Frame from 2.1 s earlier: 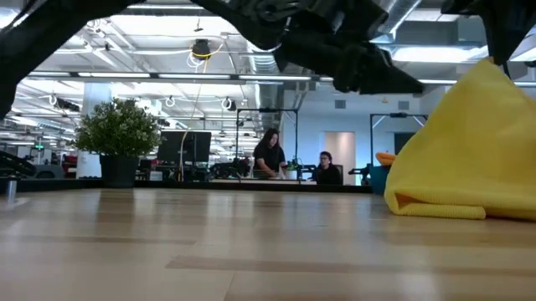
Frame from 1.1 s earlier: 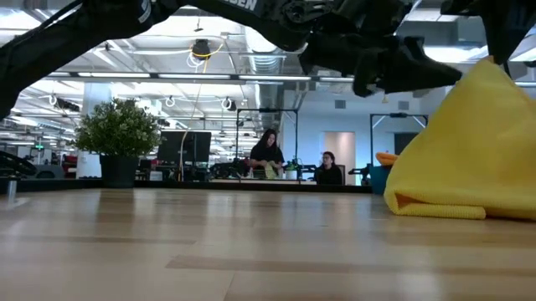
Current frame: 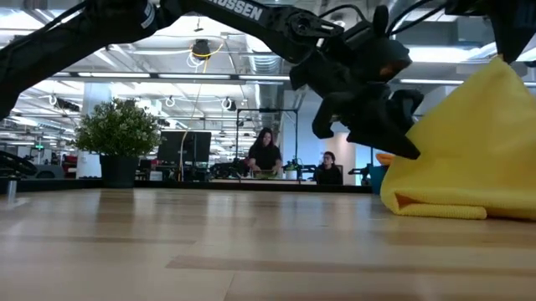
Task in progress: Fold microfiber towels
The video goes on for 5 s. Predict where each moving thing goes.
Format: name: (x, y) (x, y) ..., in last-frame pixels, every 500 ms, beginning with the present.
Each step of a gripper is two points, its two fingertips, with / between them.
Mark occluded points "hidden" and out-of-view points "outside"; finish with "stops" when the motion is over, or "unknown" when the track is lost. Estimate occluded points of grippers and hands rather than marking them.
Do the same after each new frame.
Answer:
yellow microfiber towel: (480, 156) (444, 150) (361, 134) (275, 120) (236, 117) (237, 116) (236, 115) (235, 116) stops
robot's left gripper: (433, 152)/(421, 155) (394, 158)/(394, 158) (327, 72)/(327, 72) (268, 24)/(268, 24) (259, 26)/(259, 26) (257, 23)/(257, 23) stops
robot's right gripper: (506, 61)/(506, 61) (505, 62)/(505, 62) (464, 62)/(463, 62) (403, 53)/(403, 53) (339, 35)/(338, 37) (286, 25)/(289, 33) (259, 33)/(265, 40) (246, 14)/(254, 24) (244, 8)/(253, 20) (238, 46)/(247, 54) (243, 37)/(243, 38)

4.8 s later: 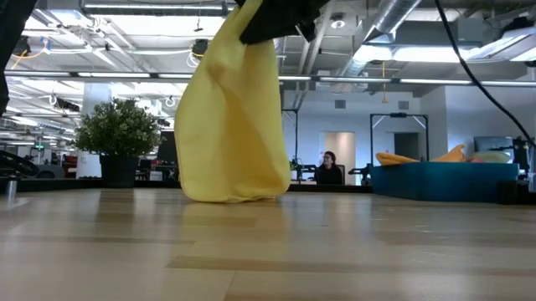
yellow microfiber towel: (233, 115) (233, 113) (251, 103) (237, 121) (240, 118) (244, 116) (247, 115) (248, 115) (249, 114) (271, 108) (290, 106)
robot's left gripper: (258, 19)/(258, 19) (247, 24)/(247, 24) (246, 33)/(246, 33) (251, 47)/(251, 47) (258, 43)/(258, 43) (262, 37)/(262, 37) (266, 35)/(266, 35) (267, 35)/(267, 35) (252, 40)/(252, 40) (269, 45)/(269, 45) (282, 32)/(282, 32)
robot's right gripper: (242, 43)/(243, 44) (255, 29)/(256, 29) (330, 13)/(330, 13) (339, 18)/(340, 19) (302, 35)/(305, 41) (285, 44)/(287, 52) (279, 50)/(281, 58) (279, 62)/(280, 64) (299, 59)/(299, 59) (322, 26)/(322, 26) (326, 28)/(326, 28)

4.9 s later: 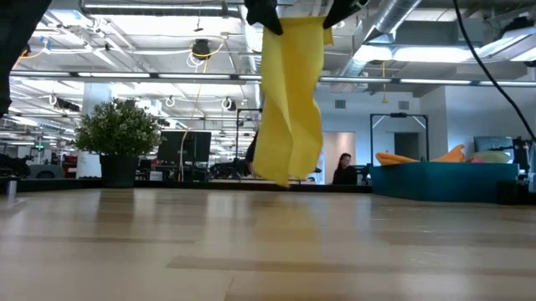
yellow microfiber towel: (291, 101) (287, 123) (285, 137) (287, 143) (281, 161) (276, 175) (266, 179) (260, 184) (261, 186) stops
robot's left gripper: (281, 35)/(281, 35) (274, 55)/(274, 55) (265, 80)/(265, 80) (258, 102)/(257, 102) (260, 128)/(260, 128) (264, 158)/(264, 158) (266, 163)/(267, 163) (263, 161)/(264, 165) (256, 134)/(255, 138) (194, 173)/(183, 179) (185, 189)/(177, 200)
robot's right gripper: (324, 26)/(324, 26) (337, 42)/(337, 42) (356, 62)/(355, 62) (372, 89)/(371, 89) (355, 128)/(355, 128) (344, 157)/(344, 157) (340, 160)/(340, 159) (341, 163)/(344, 158) (344, 132)/(350, 130) (358, 96)/(353, 101) (361, 80)/(354, 89)

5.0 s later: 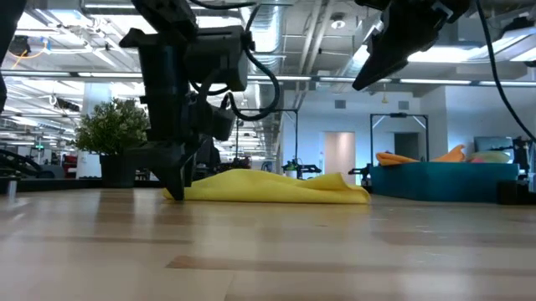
yellow microfiber towel: (264, 188) (282, 185) (301, 182) (303, 181) (294, 182) (292, 182) (301, 181) (310, 180) (332, 176) (337, 175) (338, 175)
robot's left gripper: (185, 189)/(177, 200) (192, 190)/(192, 190) (255, 155)/(255, 155) (251, 152)/(251, 152) (227, 161)/(227, 161) (238, 154)/(238, 154) (290, 135)/(290, 135) (308, 142)/(308, 142) (326, 131)/(326, 131) (333, 125)/(330, 128) (336, 122)/(331, 128)
robot's right gripper: (361, 80)/(354, 89) (361, 81)/(355, 90) (370, 89)/(362, 96) (366, 85)/(364, 91) (353, 159)/(355, 157) (359, 205)/(360, 199) (355, 211)/(357, 205) (350, 172)/(352, 169) (368, 105)/(366, 110) (373, 88)/(371, 95) (346, 118)/(351, 118)

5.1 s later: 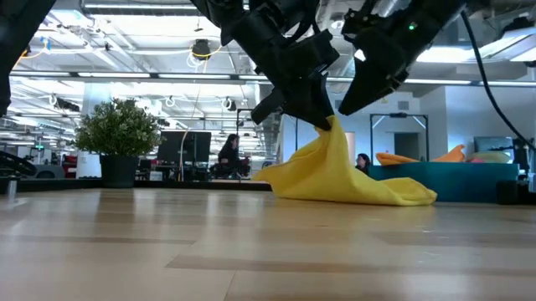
yellow microfiber towel: (338, 175) (339, 177) (341, 179) (342, 180) (342, 180) (343, 181) (359, 181) (381, 181) (404, 184) (409, 185) (407, 187)
robot's left gripper: (336, 122)/(331, 128) (336, 122)/(331, 128) (315, 110)/(312, 115) (282, 125)/(278, 129) (278, 122)/(274, 125) (274, 124)/(270, 127) (260, 129)/(255, 132) (280, 136)/(275, 138) (280, 138)/(276, 139) (274, 141)/(269, 142) (264, 144)/(259, 145)
robot's right gripper: (340, 113)/(345, 114) (343, 120)/(347, 122) (356, 150)/(353, 146) (352, 134)/(351, 127) (342, 142)/(341, 136) (342, 163)/(341, 160) (362, 157)/(363, 156) (397, 158)/(397, 157) (438, 162)/(438, 162) (449, 175)/(462, 168) (452, 166)/(467, 158)

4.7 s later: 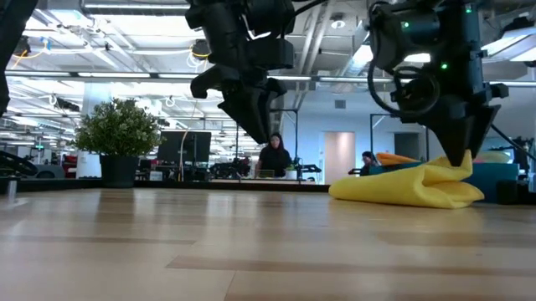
yellow microfiber towel: (409, 186) (406, 188) (404, 190) (400, 191) (381, 189) (378, 172) (400, 153) (423, 144) (425, 147) stops
robot's left gripper: (268, 143)/(263, 144) (264, 144)/(258, 144) (260, 144)/(254, 145) (258, 145)/(252, 146) (256, 146)/(249, 146) (248, 147)/(241, 148) (248, 147)/(241, 148) (248, 147)/(241, 148) (243, 149)/(237, 149) (239, 144)/(234, 144) (221, 72)/(220, 72)
robot's right gripper: (456, 167)/(472, 157) (446, 178)/(461, 171) (442, 201)/(457, 196) (436, 205)/(449, 200) (423, 202)/(423, 202) (399, 169)/(399, 169) (436, 129)/(436, 129) (448, 124)/(449, 123) (449, 129)/(457, 120) (453, 133)/(461, 122) (423, 85)/(424, 84)

